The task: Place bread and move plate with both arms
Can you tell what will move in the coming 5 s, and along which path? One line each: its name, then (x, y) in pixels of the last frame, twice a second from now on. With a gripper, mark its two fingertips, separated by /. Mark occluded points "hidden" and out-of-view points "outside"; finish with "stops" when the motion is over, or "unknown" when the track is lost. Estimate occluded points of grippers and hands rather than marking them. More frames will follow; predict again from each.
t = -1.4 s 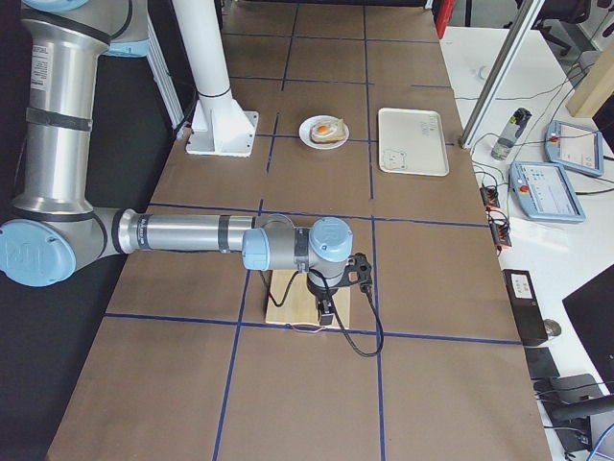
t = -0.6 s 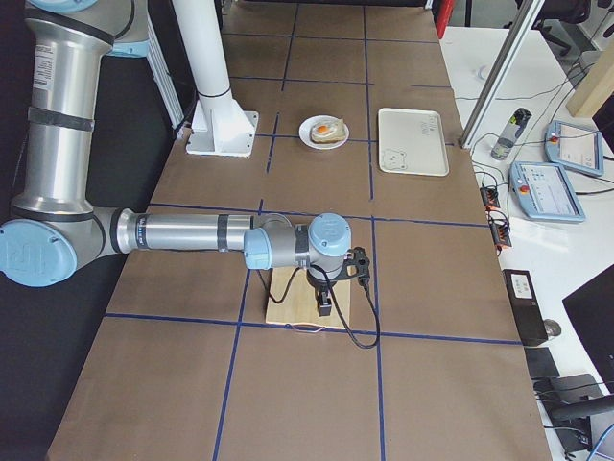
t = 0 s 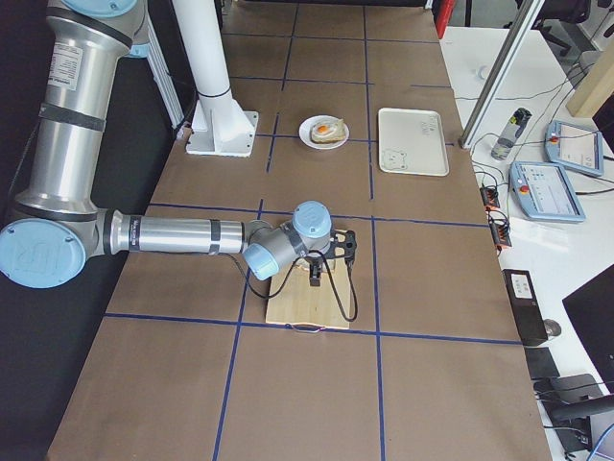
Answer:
plain bread slice: (312, 261) (312, 261) (312, 261) (312, 261) (312, 261) (312, 261) (312, 257) (315, 245) (328, 201) (336, 160) (337, 133)
robot's right gripper: (319, 251)/(317, 279) (312, 248)/(310, 272) (306, 255)/(304, 276) (304, 256)/(302, 274) (305, 257)/(303, 273) (305, 265)/(304, 271) (305, 265)/(305, 266) (306, 245)/(306, 247) (313, 209)/(313, 210) (328, 155)/(328, 156) (325, 125)/(325, 126)

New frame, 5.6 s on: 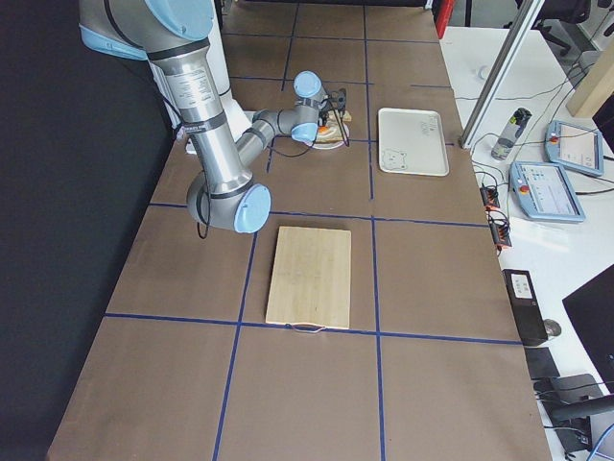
robot's left gripper: outside/(319, 6) outside/(319, 6) outside/(319, 6) outside/(319, 6) outside/(319, 6) outside/(325, 5) outside/(340, 3) outside/(348, 3) (348, 18)/(344, 22) (334, 54)/(333, 57) (324, 83)/(324, 82)
robot's right gripper: (326, 117)/(326, 118) (324, 126)/(324, 126) (322, 130)/(322, 131) (322, 127)/(321, 136) (331, 128)/(328, 148) (350, 154)/(351, 174) (363, 209)/(370, 233) (345, 266)/(357, 295) (308, 302)/(316, 335) stops

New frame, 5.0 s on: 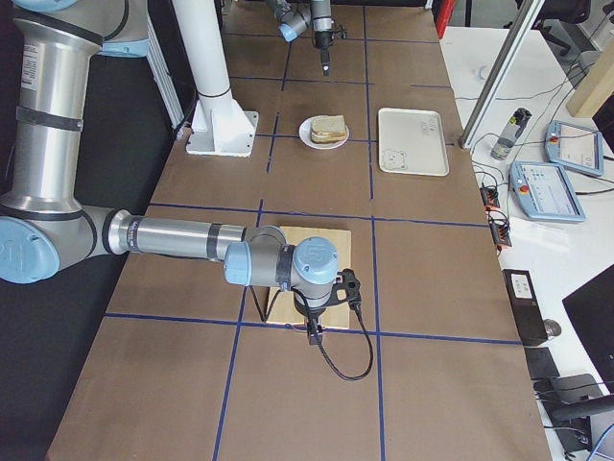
plain bread slice: (328, 125) (328, 125) (328, 125) (328, 125) (329, 126) (329, 127) (329, 127) (330, 128) (341, 127) (364, 121) (387, 115)
white round plate: (323, 133) (323, 133) (323, 133) (323, 133) (324, 133) (324, 133) (325, 135) (325, 136) (336, 134) (358, 127) (381, 121)
bread slice with fried egg: (327, 132) (327, 132) (327, 132) (327, 132) (328, 133) (328, 133) (328, 134) (329, 135) (340, 134) (363, 127) (386, 121)
robot's left gripper: (323, 84)/(323, 83) (319, 103)/(320, 99) (318, 116)/(321, 113) (318, 122)/(320, 119) (318, 123)/(320, 122) (319, 125)/(320, 123) (320, 127)/(321, 126) (320, 127)/(321, 127) (324, 122)/(324, 121) (339, 111)/(339, 110) (369, 111)/(370, 110)

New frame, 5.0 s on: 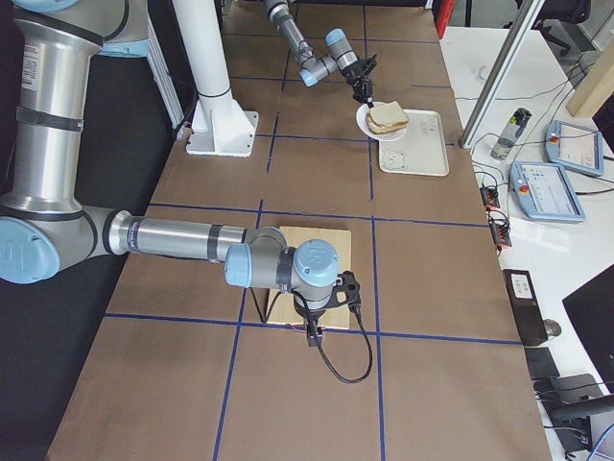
plain bread slice: (388, 114) (397, 119) (407, 123) (414, 127) stops
white round plate: (382, 121) (391, 125) (401, 130) (409, 134) stops
bread slice with fried egg: (387, 121) (396, 125) (406, 129) (413, 133) stops
robot's left gripper: (370, 112)/(371, 111) (391, 123)/(391, 122) (395, 121)/(397, 120) (385, 100)/(396, 96) (369, 68)/(374, 70) (346, 35)/(341, 44) (332, 7)/(326, 15) outside/(319, 5) stops
robot's right gripper: (305, 304)/(312, 337) (305, 304)/(312, 338) (305, 304)/(312, 337) (306, 303)/(312, 337) (306, 302)/(313, 336) (311, 300)/(316, 334) (318, 296)/(324, 329) (318, 295)/(323, 329) (316, 295)/(321, 329) (313, 297)/(317, 331) (311, 298)/(315, 332)

